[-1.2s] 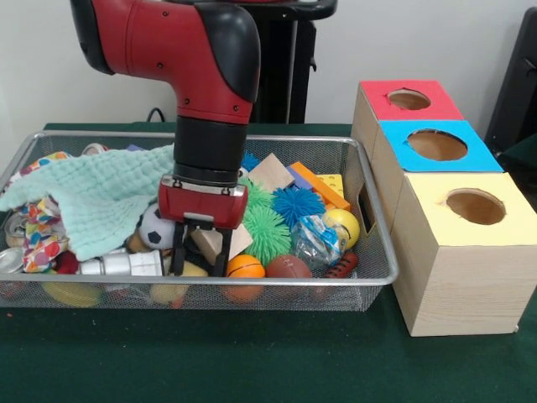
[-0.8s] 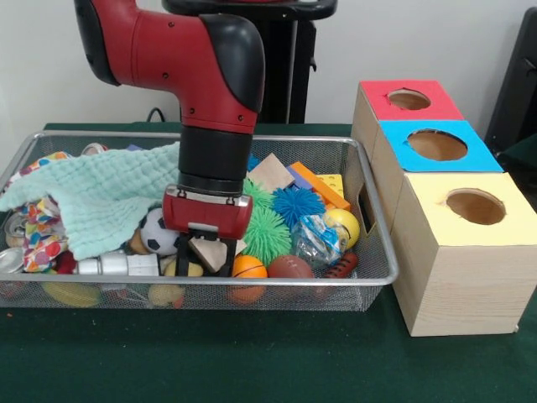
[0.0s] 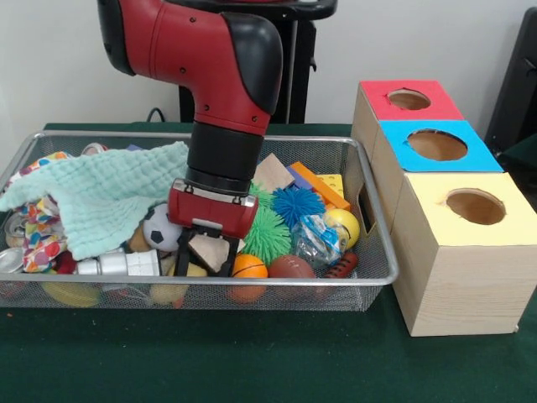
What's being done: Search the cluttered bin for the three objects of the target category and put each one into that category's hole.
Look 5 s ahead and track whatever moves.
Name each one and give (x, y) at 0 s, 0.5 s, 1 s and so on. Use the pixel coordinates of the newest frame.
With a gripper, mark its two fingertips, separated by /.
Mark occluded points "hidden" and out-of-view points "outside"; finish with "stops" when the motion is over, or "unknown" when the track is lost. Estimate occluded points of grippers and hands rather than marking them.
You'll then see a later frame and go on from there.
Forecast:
plain wooden block: (216, 251) (207, 255) (206, 255) (206, 258) (206, 261) (205, 261) (205, 261) (203, 261) (197, 263) (189, 265) (191, 265)
small soccer ball: (165, 228) (166, 228) (164, 228) (162, 231) (161, 234) (161, 235) (161, 234) (156, 233) (145, 234) (135, 235) (139, 236)
silver metal fitting: (118, 266) (118, 266) (117, 266) (113, 268) (109, 269) (107, 269) (102, 268) (91, 268) (69, 266) (49, 263) (51, 263)
yellow plush duck: (175, 284) (174, 285) (173, 285) (172, 286) (170, 286) (170, 286) (167, 285) (162, 284) (148, 283) (135, 283) (143, 283)
colourful polka-dot cloth: (40, 220) (40, 220) (40, 220) (41, 220) (41, 221) (41, 221) (42, 221) (41, 220) (34, 214) (26, 207) (27, 208)
yellow toy banana: (71, 293) (71, 293) (71, 293) (71, 293) (70, 294) (69, 294) (68, 294) (66, 295) (63, 295) stops
small orange basketball: (247, 278) (247, 278) (247, 278) (247, 278) (247, 279) (247, 279) (247, 279) (246, 279) (242, 279) (235, 279) (233, 279)
gripper: (213, 287)/(180, 280) (206, 282)/(174, 275) (202, 281)/(170, 273) (197, 290)/(165, 281) (192, 296)/(159, 288) (190, 296)/(159, 287) (184, 292)/(153, 280) (177, 287)/(147, 274) (139, 298)/(110, 285) (128, 299)/(99, 287) (140, 298)/(111, 287)

